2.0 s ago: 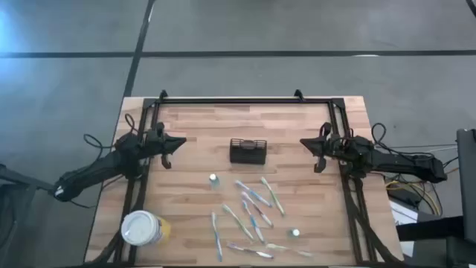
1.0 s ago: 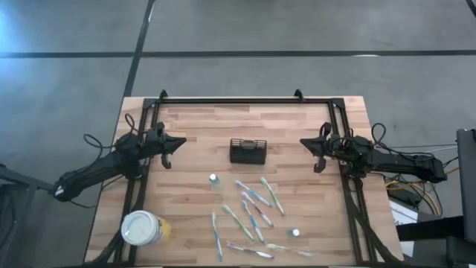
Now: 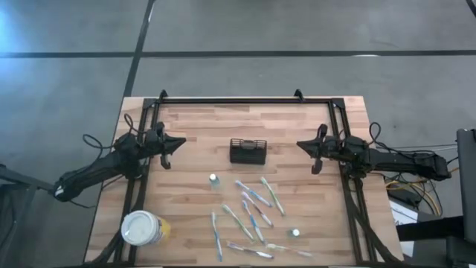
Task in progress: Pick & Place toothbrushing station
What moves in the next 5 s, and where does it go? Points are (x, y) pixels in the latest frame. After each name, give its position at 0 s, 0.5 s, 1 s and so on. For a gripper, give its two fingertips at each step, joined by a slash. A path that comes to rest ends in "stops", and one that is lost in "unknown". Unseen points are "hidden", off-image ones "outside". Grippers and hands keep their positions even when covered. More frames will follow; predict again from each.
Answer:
robot's right gripper: (296, 143)/(296, 143) (298, 142)/(298, 142) (299, 167)/(299, 167) (293, 215)/(294, 208) (294, 236)/(299, 225) (297, 241)/(305, 232) (295, 241)/(303, 232) (292, 237)/(299, 228) stops

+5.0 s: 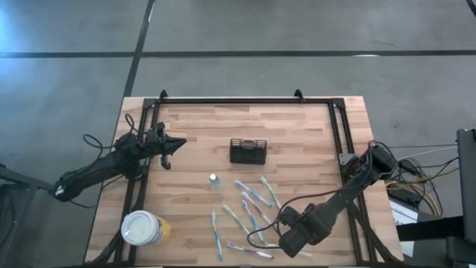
small teal bottle with white cap: hidden hidden hidden hidden hidden hidden (305, 167) (303, 169) (299, 166) (286, 144) (257, 143)
robot's right gripper: (293, 238)/(300, 229) (295, 235)/(298, 232) (296, 234)/(299, 230) (286, 223)/(288, 219) (293, 202)/(294, 197) (316, 167)/(317, 163) (314, 172)/(315, 168) (310, 175)/(310, 171) (309, 167)/(309, 163) (291, 148)/(292, 143) (265, 143)/(265, 139)

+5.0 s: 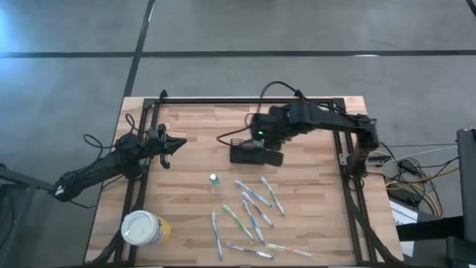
small teal bottle with white cap: (257, 143) (243, 150) hidden hidden hidden hidden hidden hidden hidden hidden hidden
robot's right gripper: (265, 143)/(265, 139) (250, 150)/(250, 146) (249, 148)/(249, 144) (247, 151)/(247, 147) (246, 154)/(246, 150) (246, 156)/(246, 152) stops

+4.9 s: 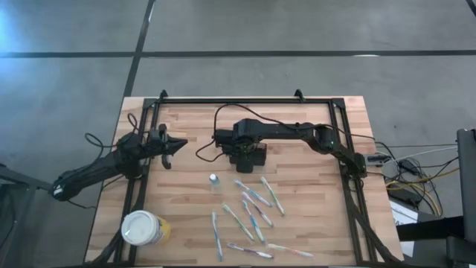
robot's left gripper: (187, 143)/(187, 143) (187, 143)/(187, 143) (187, 143)/(187, 143) (188, 143)/(188, 144) (188, 143)/(188, 143) (188, 142)/(188, 143) (183, 131)/(183, 131) (200, 137)/(200, 137) (210, 150)/(211, 153) (214, 166)/(214, 177) (215, 173)/(215, 183)
robot's right gripper: (243, 158)/(243, 151) (243, 157)/(243, 150) (245, 152)/(245, 145) (247, 136)/(247, 130) (290, 142)/(289, 139) (306, 145)/(306, 144) (299, 146)/(299, 144) (301, 144)/(301, 143) (296, 147)/(296, 146) stops

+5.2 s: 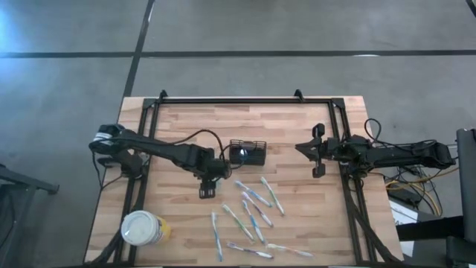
small teal bottle with white cap: (214, 180) (214, 180) (214, 180) (214, 180) hidden (207, 169) (199, 169) (202, 167) (234, 156) (243, 152) (252, 147)
robot's left gripper: (215, 172)/(215, 183) (216, 171)/(215, 181) (216, 171)/(216, 181) (216, 173)/(216, 179) (216, 173)/(216, 178) (203, 162)/(202, 167) (191, 162)/(191, 167) (194, 161)/(193, 165) (228, 146)/(227, 152) (248, 142)/(247, 147) (249, 140)/(249, 144)

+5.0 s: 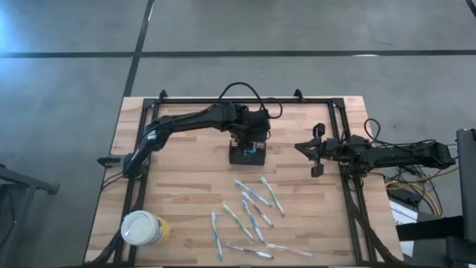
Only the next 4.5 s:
robot's left gripper: (249, 140)/(249, 144) (247, 142)/(246, 146) (249, 145)/(248, 149) (250, 147)/(248, 151) (250, 148)/(249, 153) (253, 146)/(251, 153) (252, 146)/(250, 153) (250, 144)/(248, 151) (236, 140)/(235, 143) (202, 143)/(202, 143)

